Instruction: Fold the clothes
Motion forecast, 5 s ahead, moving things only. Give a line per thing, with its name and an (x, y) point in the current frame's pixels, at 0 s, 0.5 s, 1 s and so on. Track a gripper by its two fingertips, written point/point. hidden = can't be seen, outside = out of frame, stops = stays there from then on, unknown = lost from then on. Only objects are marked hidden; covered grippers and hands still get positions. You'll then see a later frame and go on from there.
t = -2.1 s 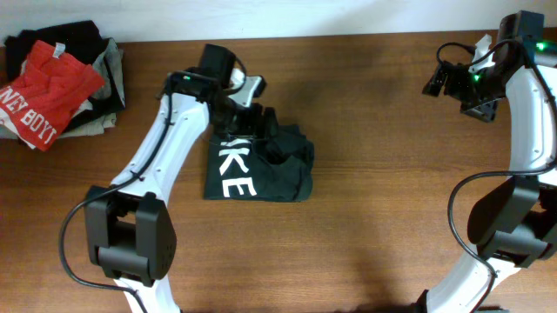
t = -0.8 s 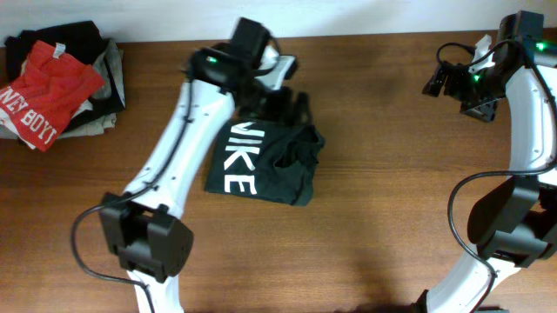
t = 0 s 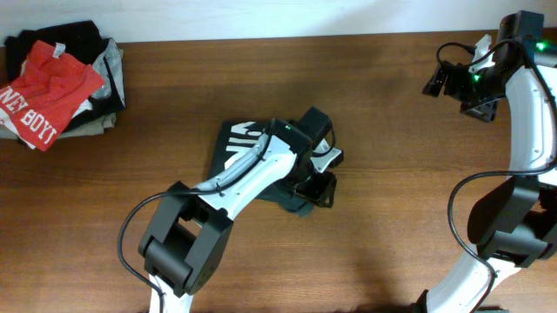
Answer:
dark Nike T-shirt: (265, 163) (265, 163) (265, 163) (261, 158) (242, 133) (222, 108) (151, 79) (75, 56) (55, 76) stops
robot's left gripper: (315, 198)/(331, 204) (281, 129)/(297, 134) (333, 167)/(348, 176) (210, 132)/(238, 126) (233, 153)/(250, 150) (202, 102)/(202, 102) (117, 31)/(117, 31) (28, 44)/(29, 44) outside/(11, 87) (56, 62)/(56, 62) outside/(23, 33)

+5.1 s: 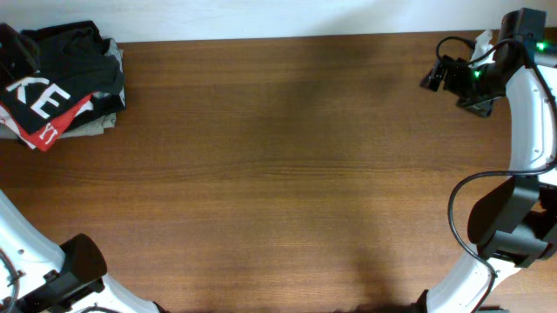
robot's left gripper: outside/(36, 46) (9, 97)/(55, 69) (9, 97)/(55, 69) (9, 97)/(56, 69) (9, 97)/(56, 69) (9, 97)/(56, 69) (9, 97)/(56, 69) (19, 104)/(64, 76) (130, 133)/(183, 141) (141, 181)/(193, 189) (143, 199)/(191, 199)
robot's right gripper: (423, 85)/(457, 103) (448, 134)/(499, 149) (453, 135)/(506, 150) (411, 198)/(465, 188) (394, 185)/(438, 179) (393, 189)/(437, 188) stops

